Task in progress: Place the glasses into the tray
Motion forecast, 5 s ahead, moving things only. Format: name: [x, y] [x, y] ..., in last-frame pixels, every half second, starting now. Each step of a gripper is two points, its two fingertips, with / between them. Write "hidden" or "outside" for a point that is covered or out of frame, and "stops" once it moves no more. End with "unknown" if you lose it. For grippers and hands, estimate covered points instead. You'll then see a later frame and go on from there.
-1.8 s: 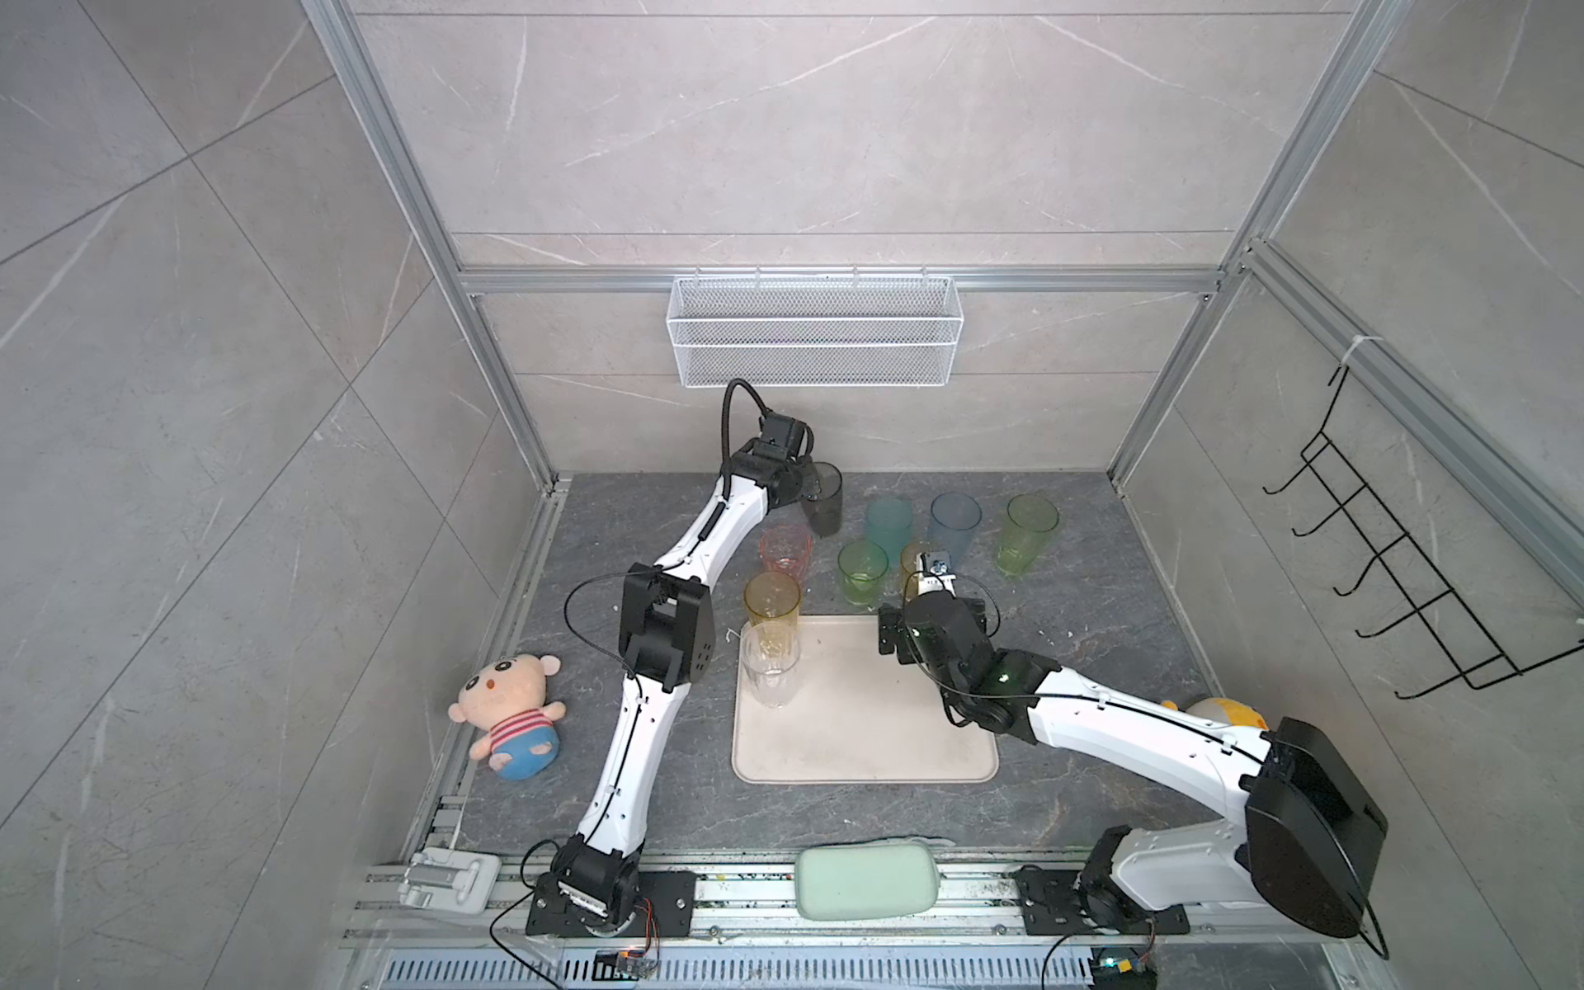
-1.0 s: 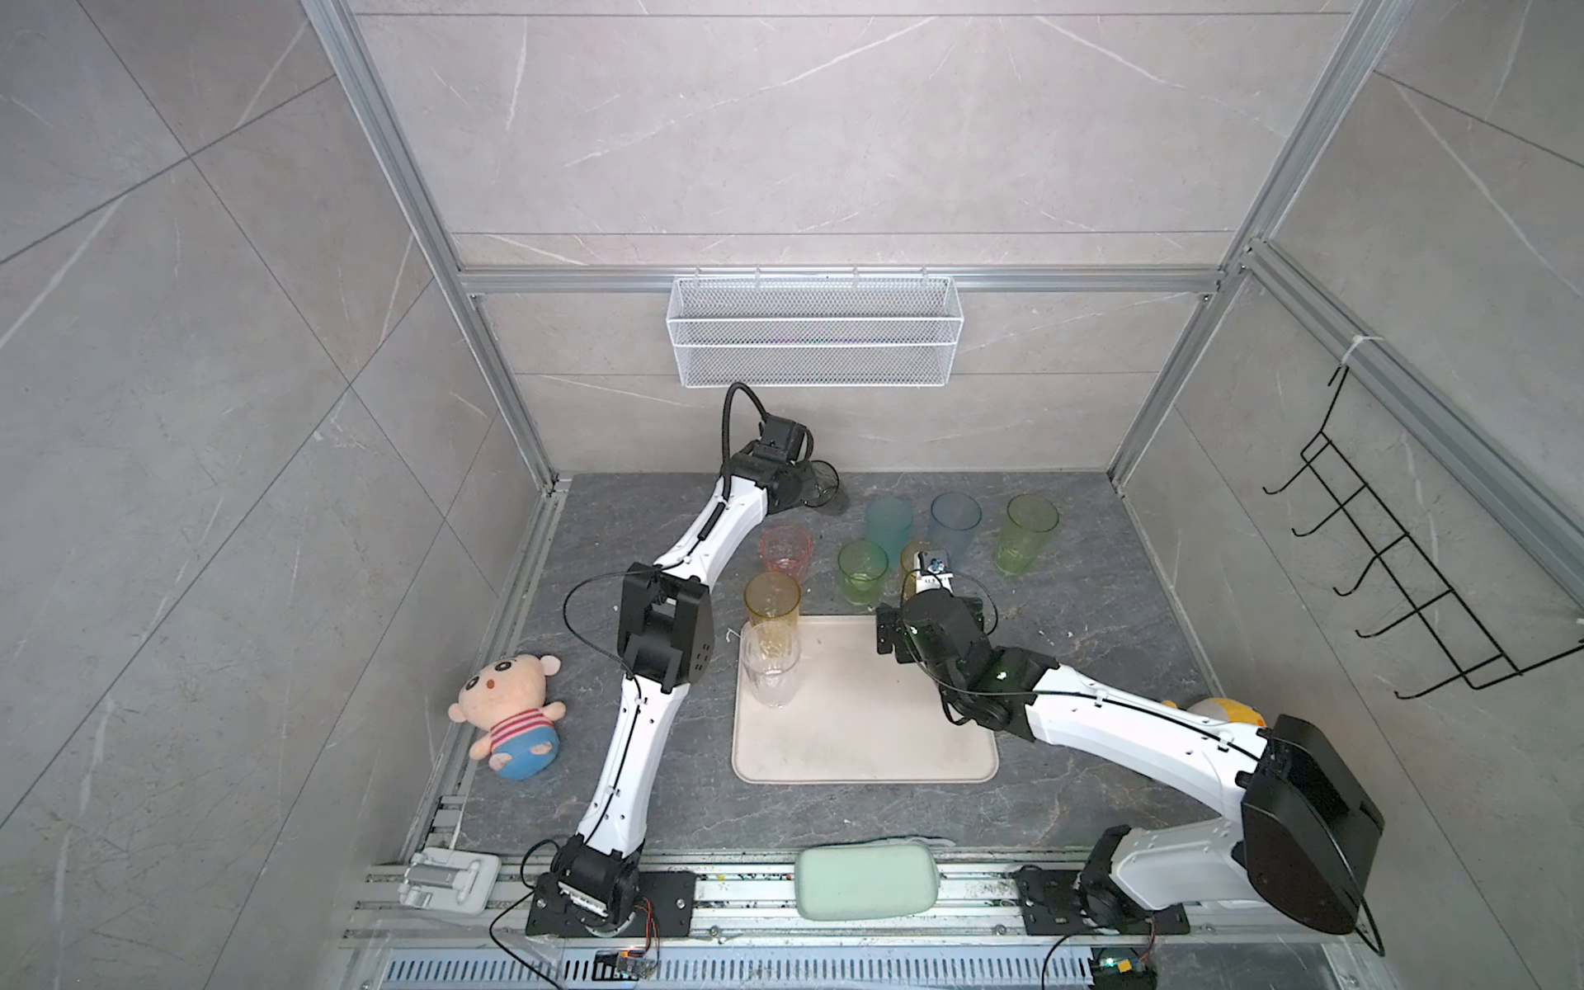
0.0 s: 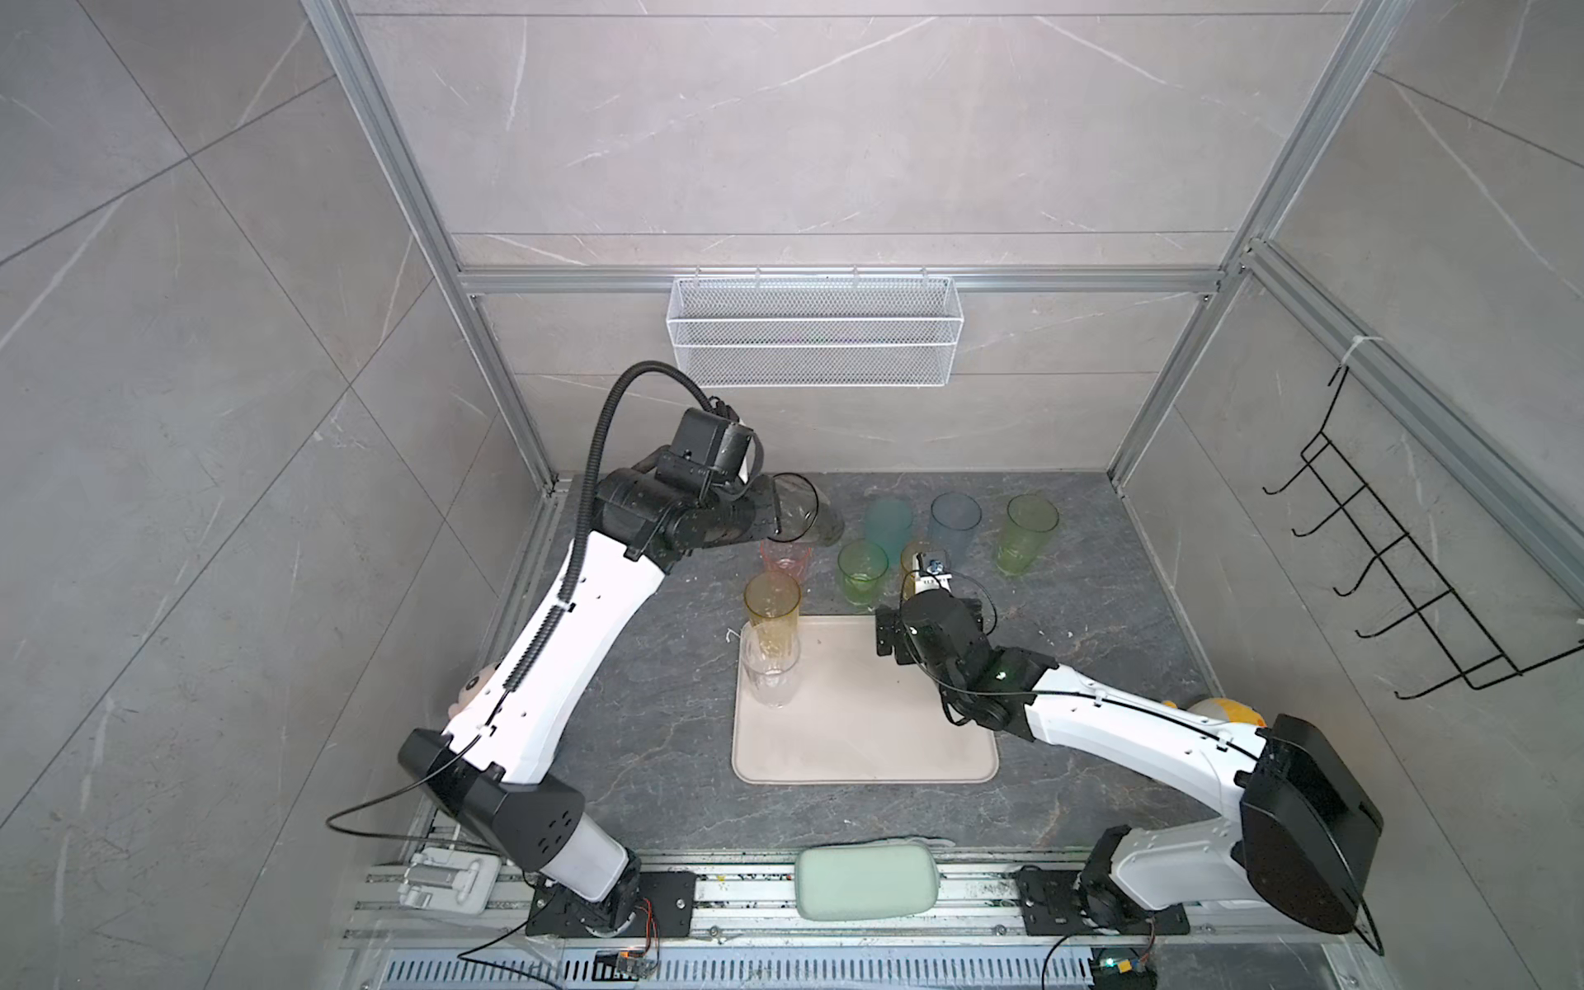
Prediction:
dark grey glass: [797, 510] [797, 601] [792, 655] [787, 708] [781, 717] [778, 723] [772, 724] stops
robot's left gripper: [763, 512]/[767, 511] [760, 600]/[764, 600] [764, 657]/[768, 658] [753, 695]/[758, 696] [747, 707]/[751, 707] [748, 715]/[751, 715] [738, 714]/[742, 714] [740, 713]/[744, 713] [736, 714]/[742, 714] [733, 707]/[753, 707] [728, 681]/[767, 680]

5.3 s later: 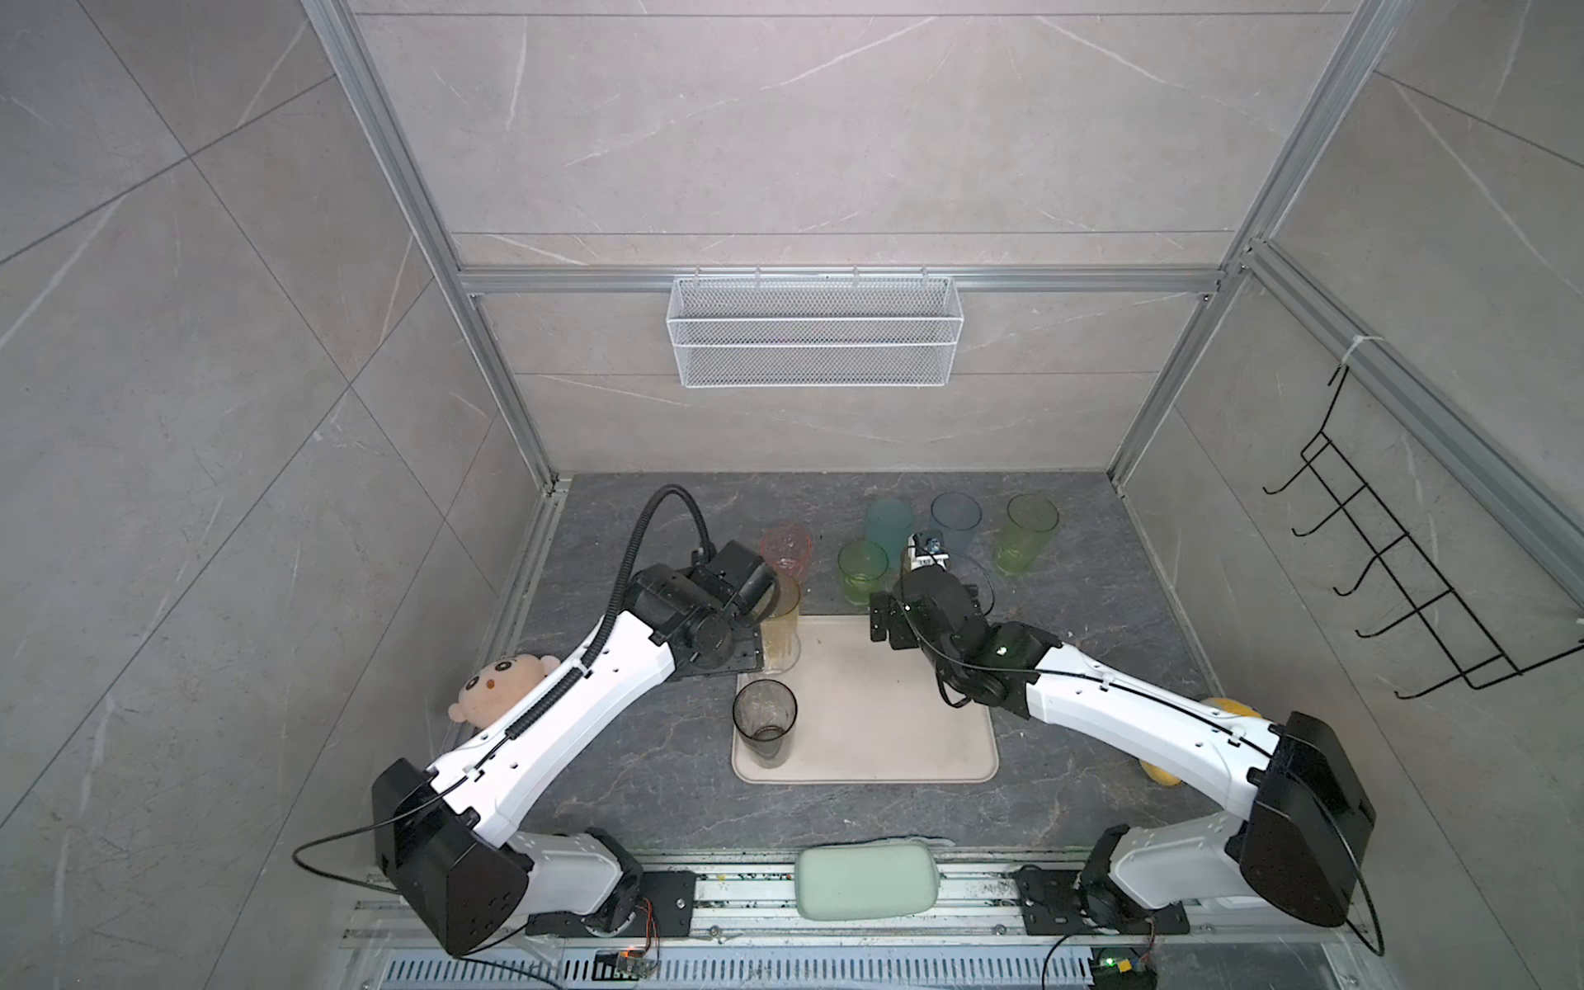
clear blue glass: [953, 525] hidden hidden [953, 525] [953, 525] [953, 525] [953, 525] [953, 524] [957, 518] [966, 506] [975, 495]
robot's left gripper: [692, 659]/[746, 653] [621, 638]/[694, 623] stops
robot's right gripper: [875, 597]/[940, 591] [880, 547]/[948, 545] [935, 491]/[1003, 499] [956, 491]/[1015, 504] [954, 501]/[1005, 514] [949, 503]/[996, 515] [956, 509]/[994, 519] [963, 512]/[989, 519] [966, 520]/[980, 524] [972, 523]/[976, 524] [993, 503]/[996, 504]

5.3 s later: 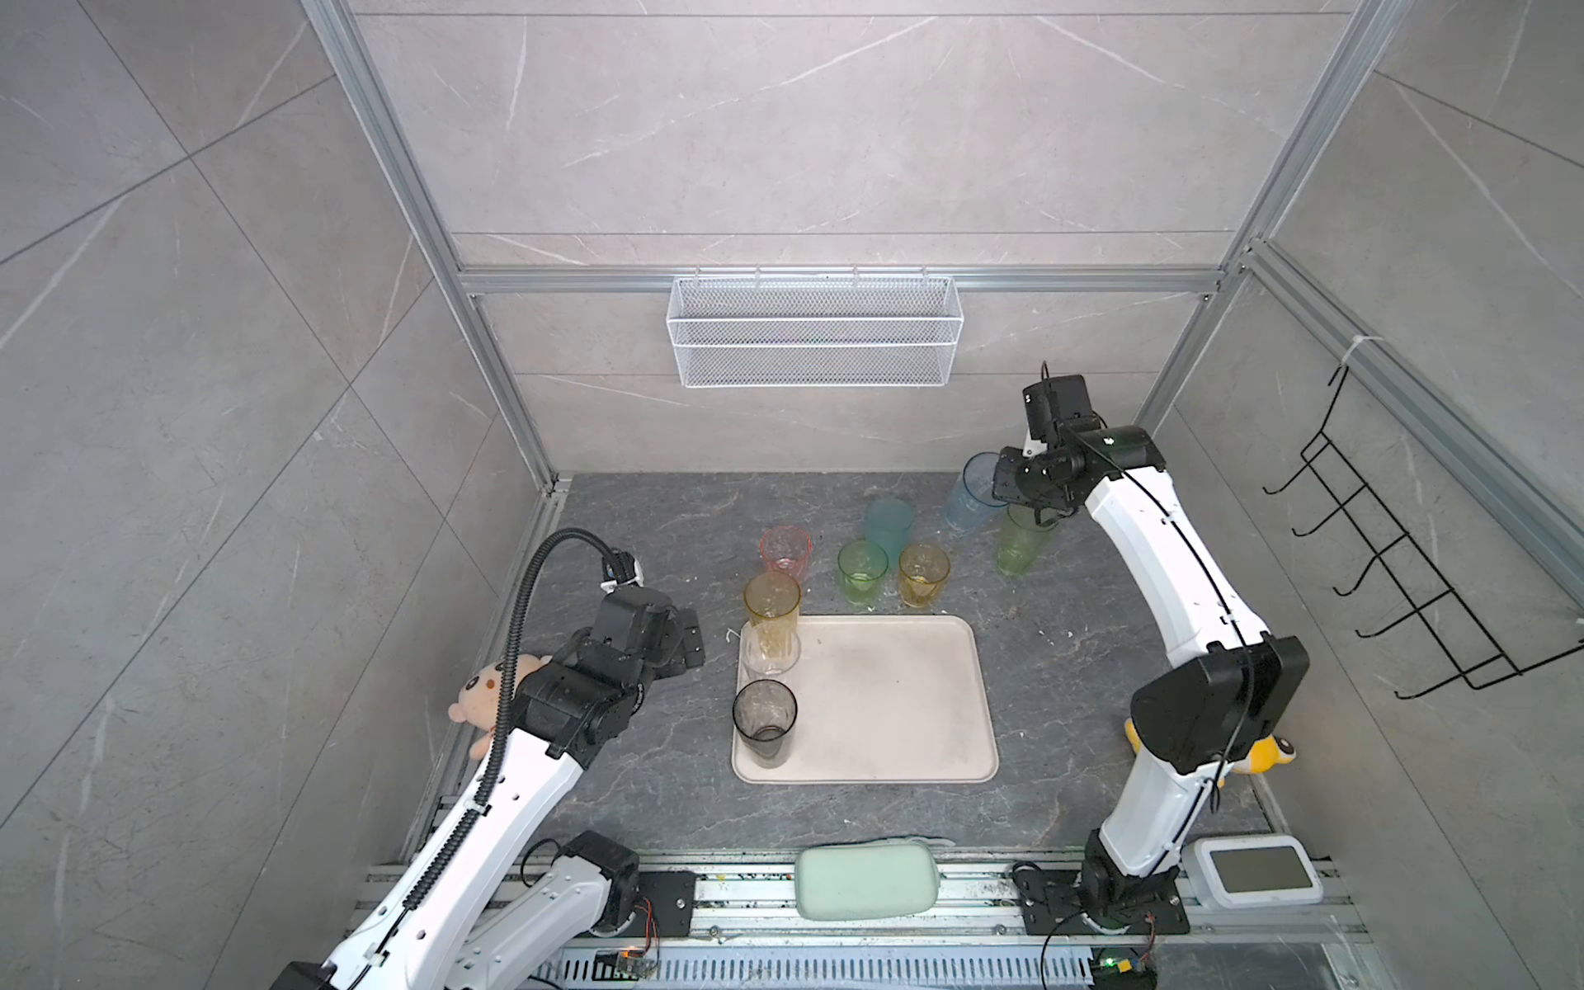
clear blue glass: [980, 488] [949, 531] [918, 574] [898, 590] [878, 607] [864, 619] stops
robot's right gripper: [1011, 487]/[1015, 488] [991, 503]/[996, 503] [945, 561]/[949, 560] [904, 591]/[908, 590] [893, 596]/[897, 596] [887, 602]/[890, 601] [884, 605]/[888, 604] [875, 602]/[888, 600] [866, 584]/[893, 579] [878, 530]/[919, 522] [900, 495]/[940, 495]

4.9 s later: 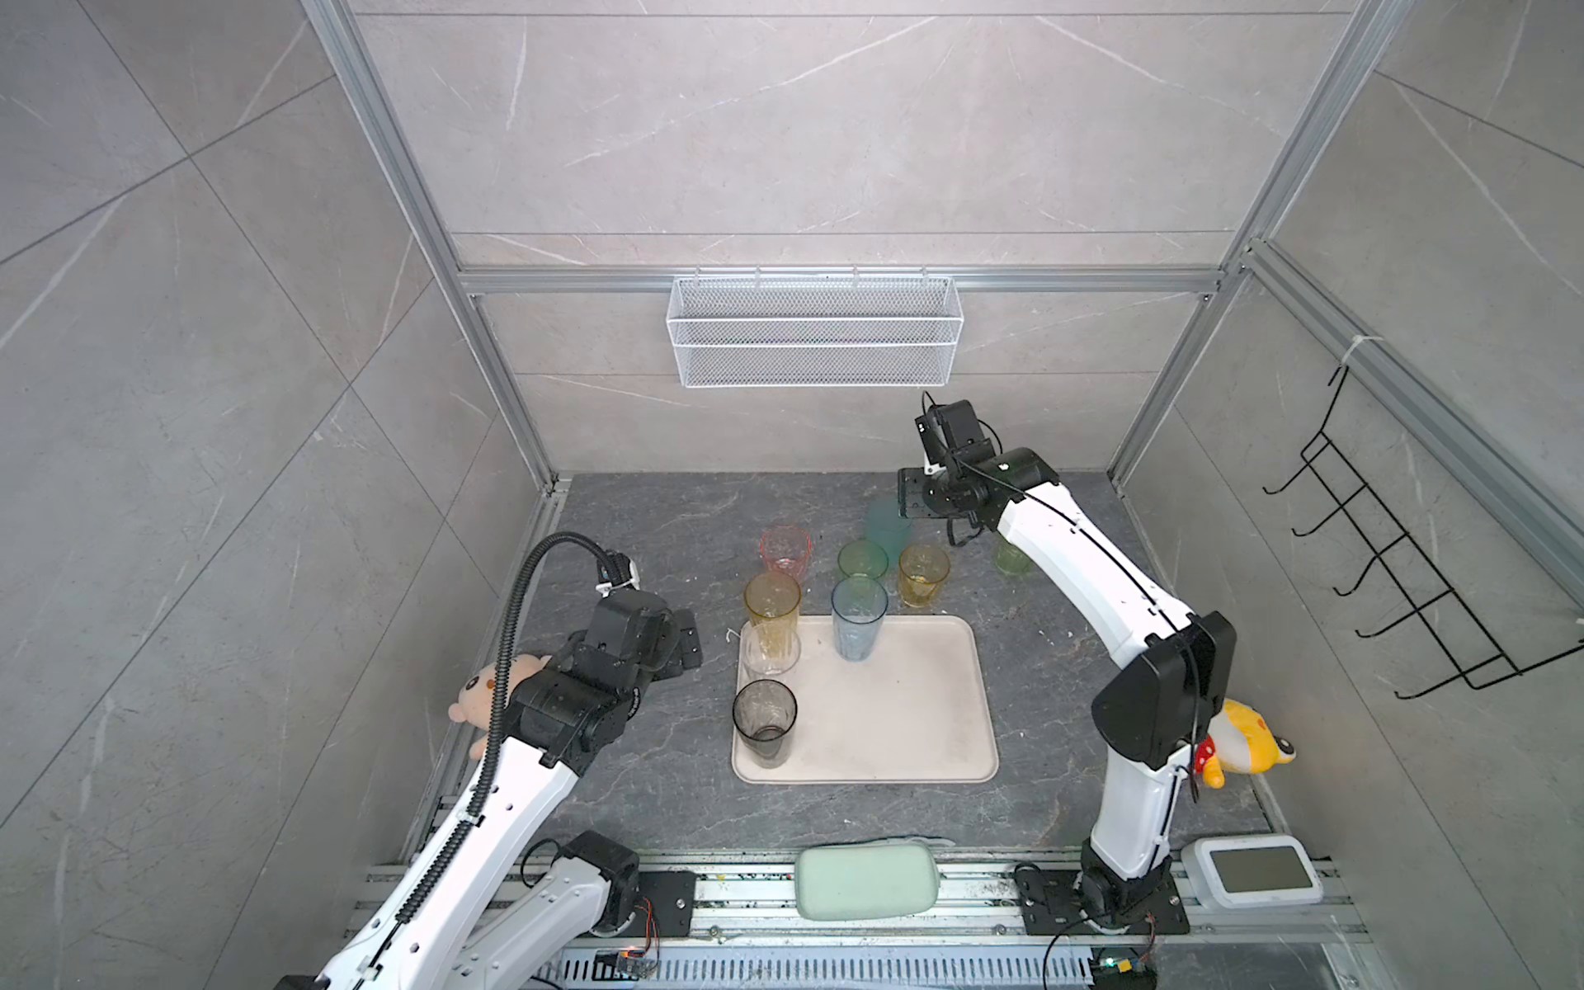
frosted teal glass: [888, 527] [888, 527] [888, 527] [888, 527] [888, 527] [888, 526] [888, 525] [897, 510] [924, 503] [938, 536] [939, 592]
robot's right gripper: [901, 495]/[942, 494] [892, 494]/[929, 497] [887, 510]/[920, 513] [892, 518]/[920, 520] [898, 520]/[918, 522] [903, 524]/[913, 525] [907, 528]/[911, 528] [915, 521]/[919, 521] [949, 494]/[952, 495] [981, 532]/[985, 533] [969, 595]/[973, 595]

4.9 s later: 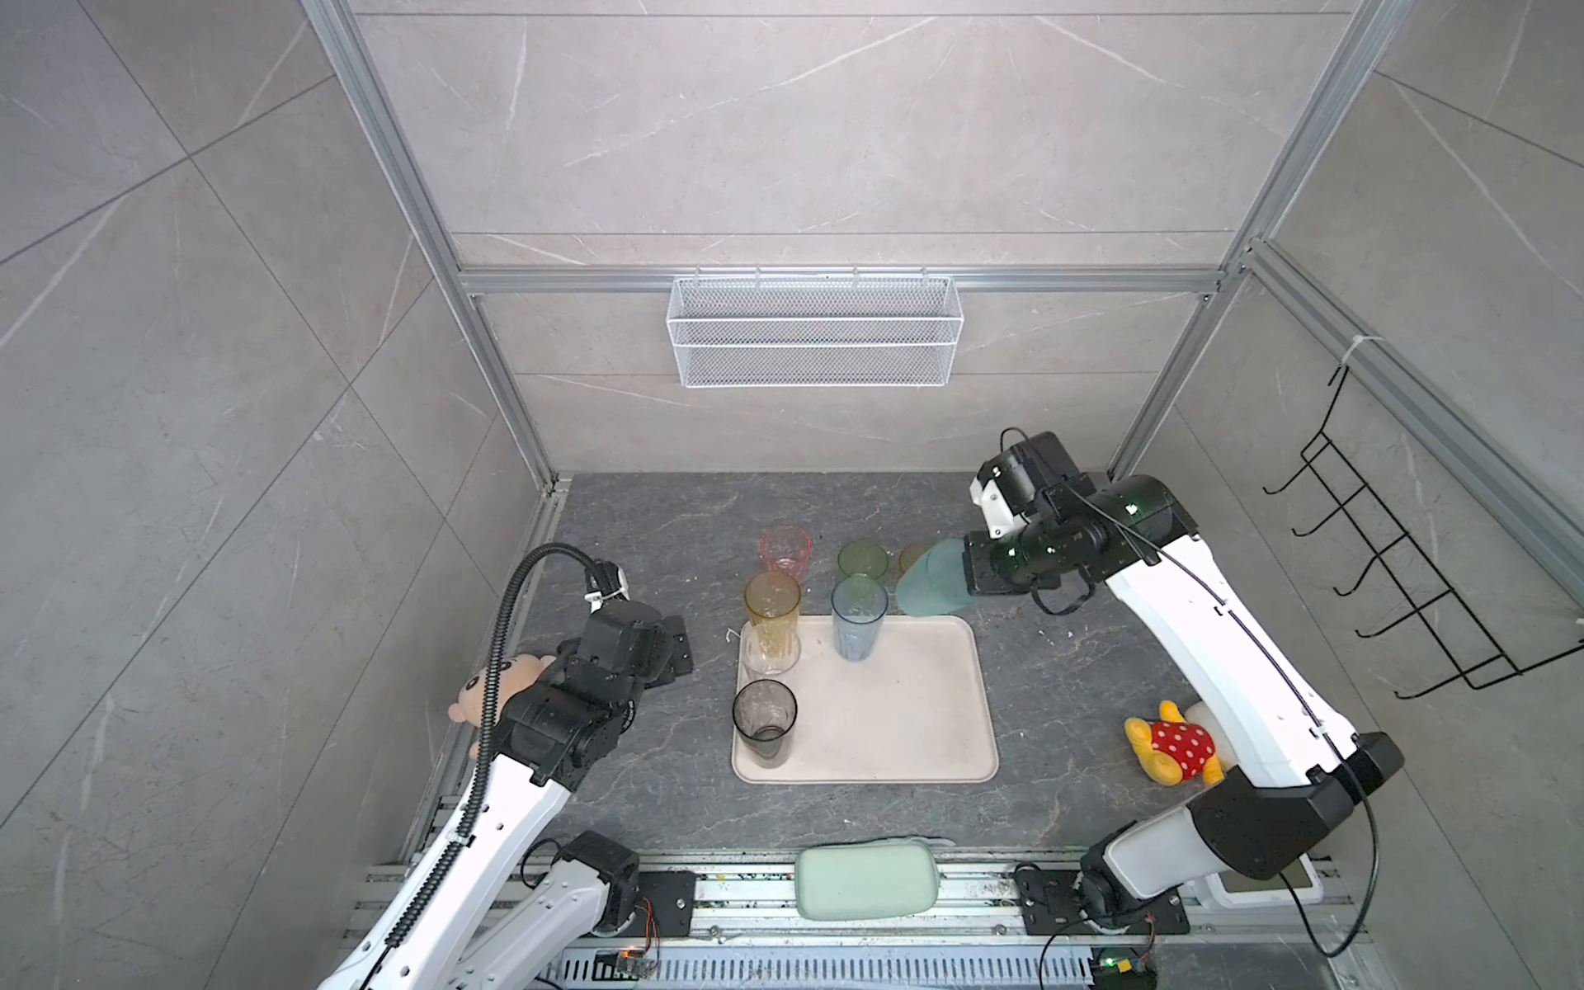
frosted teal glass: [938, 577] [943, 653] [915, 675] [891, 681] [880, 680] [870, 677] stops
robot's right gripper: [969, 577]/[973, 577] [970, 649]/[974, 648] [935, 670]/[939, 669] [914, 673]/[918, 672] [904, 675]/[908, 674] [894, 670]/[897, 669] [887, 669]/[890, 668] [883, 662]/[887, 661] [878, 665]/[890, 661] [875, 657]/[897, 651] [907, 608]/[942, 600]

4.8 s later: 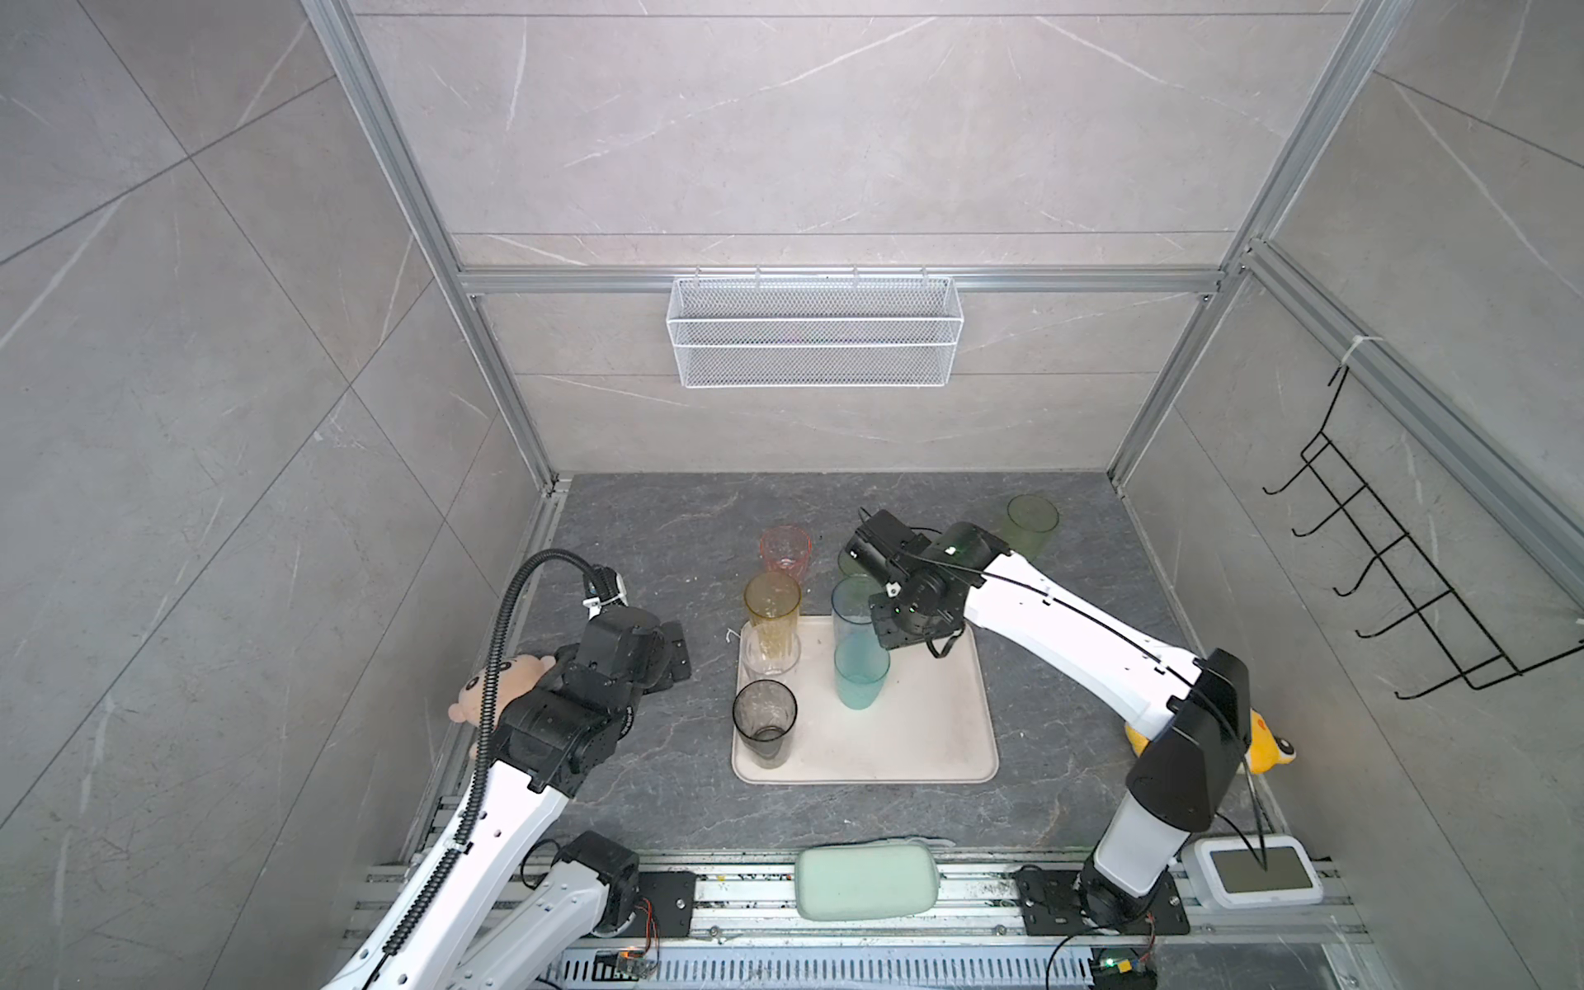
robot's right gripper: [890, 631]/[919, 624] [947, 562]/[988, 557] [995, 516]/[1040, 521] [1012, 510]/[1052, 523] [1019, 510]/[1058, 528] [1027, 509]/[1065, 528] [1032, 509]/[1066, 528] [1034, 515]/[1063, 532] [1032, 522]/[1055, 536] [1038, 530]/[1048, 536] [1048, 542]/[1051, 544]

